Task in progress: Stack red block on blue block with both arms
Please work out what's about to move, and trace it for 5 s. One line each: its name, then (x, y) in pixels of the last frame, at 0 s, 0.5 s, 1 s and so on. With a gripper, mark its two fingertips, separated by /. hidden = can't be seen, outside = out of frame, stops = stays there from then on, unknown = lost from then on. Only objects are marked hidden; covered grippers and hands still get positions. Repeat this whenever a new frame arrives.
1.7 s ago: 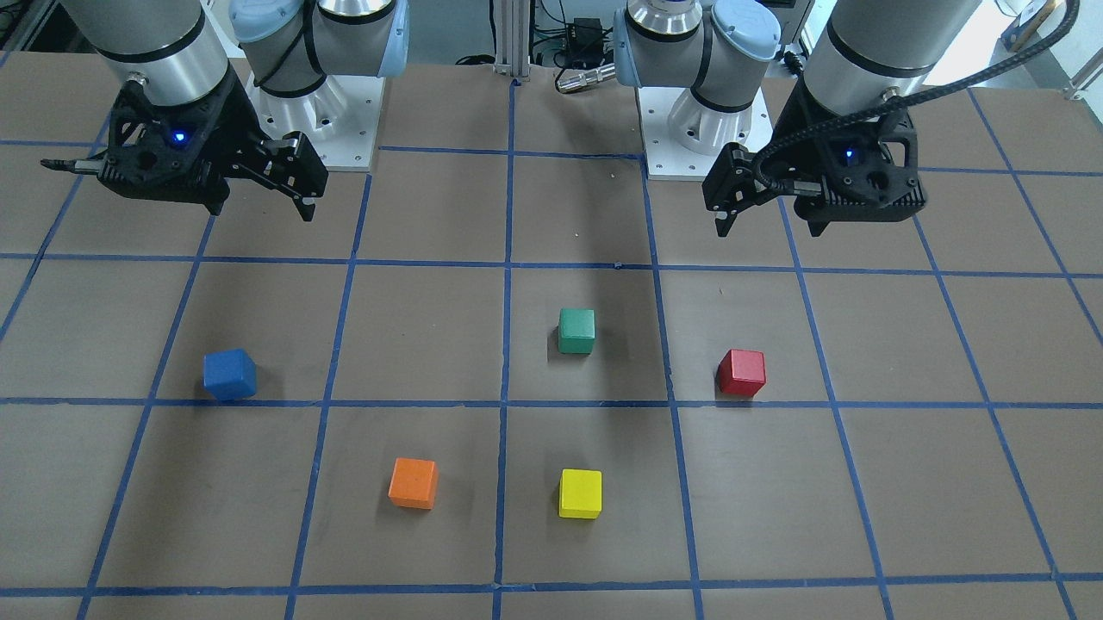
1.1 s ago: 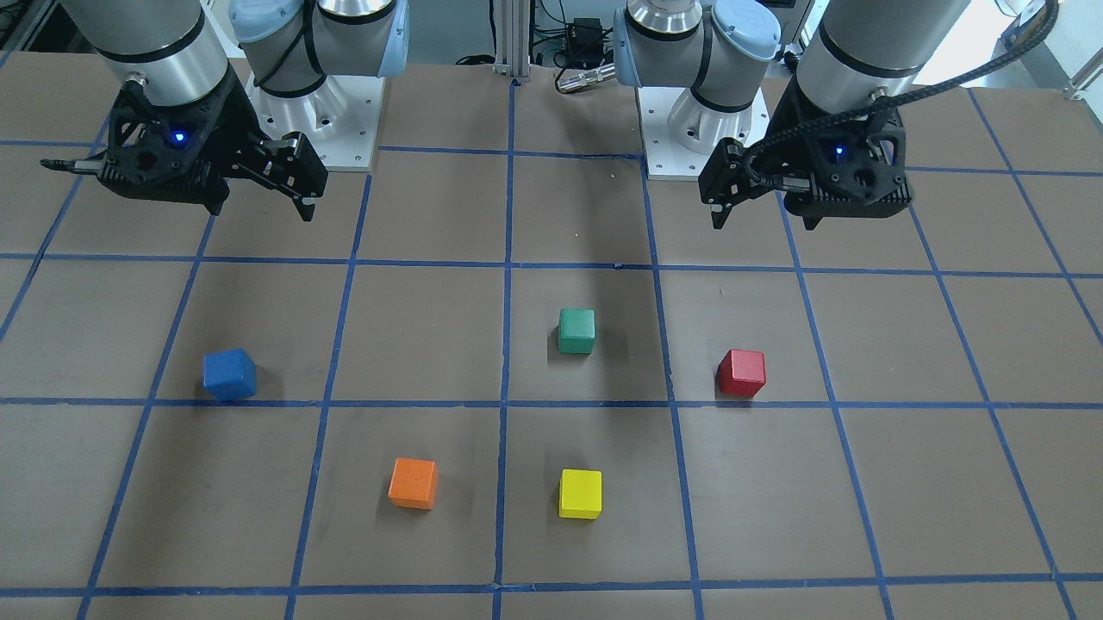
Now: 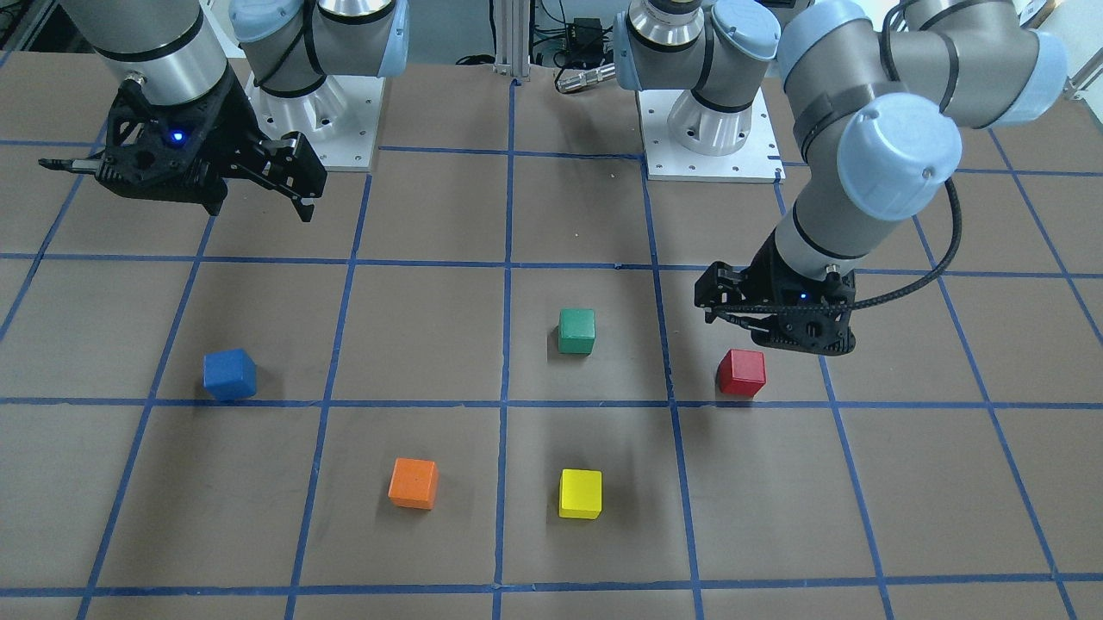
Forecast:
red block: (741, 374) (741, 374) (741, 374) (741, 374) (709, 373) (655, 372) hidden hidden hidden hidden hidden
robot's left gripper: (782, 323)/(711, 314) (796, 362)/(731, 350) (773, 372)/(714, 360) (759, 381)/(719, 373) (746, 384)/(709, 380) (628, 379)/(589, 381) (523, 374)/(485, 376) (517, 392)/(480, 393) (540, 389)/(474, 391) (641, 358)/(566, 351) (753, 253)/(672, 241)
robot's right gripper: (307, 216)/(224, 210) (306, 218)/(222, 212) (306, 218)/(222, 211) (307, 217)/(223, 211) (306, 218)/(222, 212) (306, 218)/(222, 212) (305, 219)/(221, 213) (305, 219)/(221, 213) (306, 219)/(222, 213) (305, 236)/(221, 230) (318, 265)/(236, 260)

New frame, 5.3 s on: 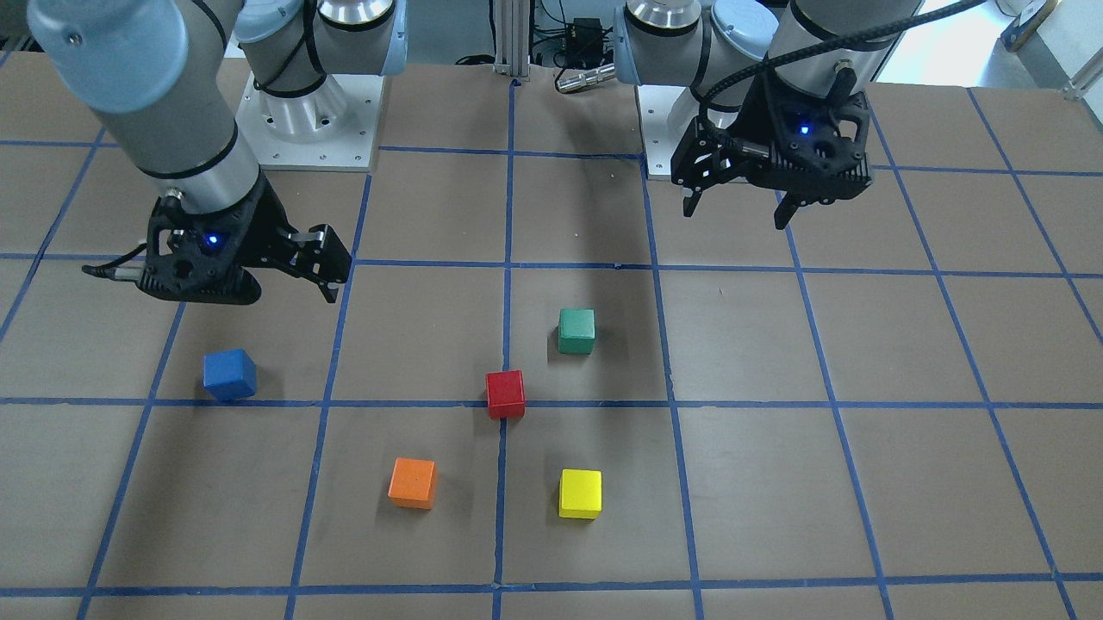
red block: (505, 394) (505, 394) (505, 394) (505, 394) (505, 394) (505, 394) (505, 394) (478, 382) (449, 369) (339, 352) (234, 336)
robot's left gripper: (774, 224)/(691, 213) (821, 225)/(734, 220) (841, 236)/(751, 233) (836, 239)/(747, 236) stops
robot's right gripper: (333, 296)/(253, 292) (408, 353)/(330, 354) (471, 377)/(398, 382) (510, 387)/(442, 392) (527, 391)/(462, 397) (531, 395)/(467, 400) (533, 394)/(473, 399) (518, 394)/(481, 397) (473, 377)/(431, 378) (347, 333)/(300, 334) (260, 331)/(213, 338)

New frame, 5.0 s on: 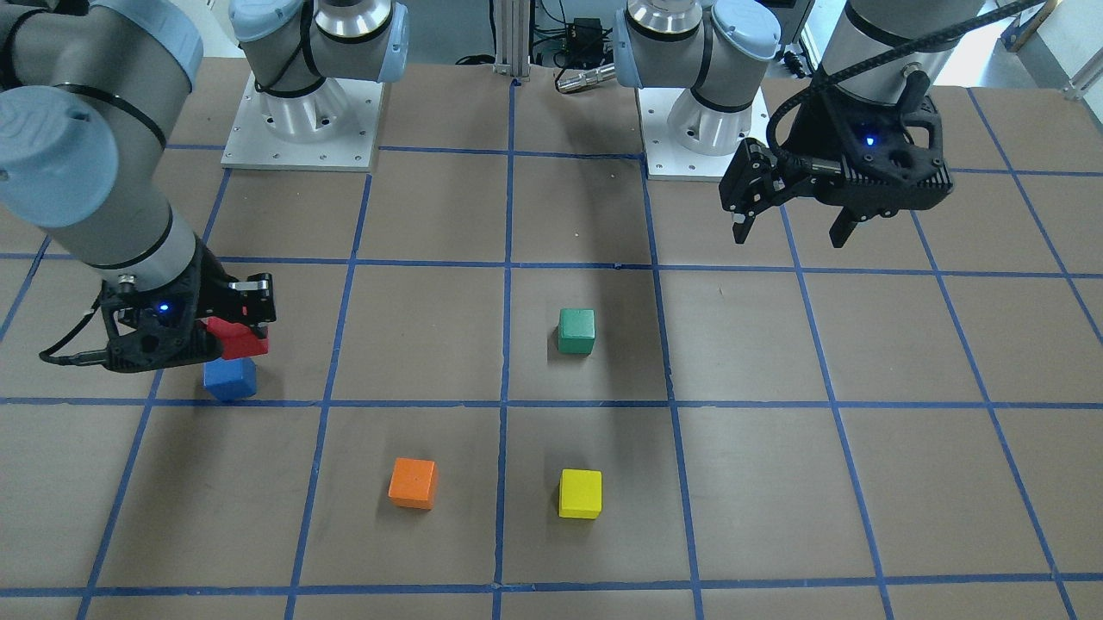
red block: (234, 336) (218, 345) (202, 355) (201, 360) (205, 363) stops
robot's right gripper: (265, 330)/(218, 337) (200, 345)/(155, 353) (215, 356)/(172, 362) (224, 360)/(182, 366) (227, 363)/(186, 369) (228, 364)/(187, 369) (232, 361)/(189, 367) (238, 361)/(167, 370) (224, 336)/(145, 345) (266, 272)/(180, 272) (291, 249)/(205, 245)

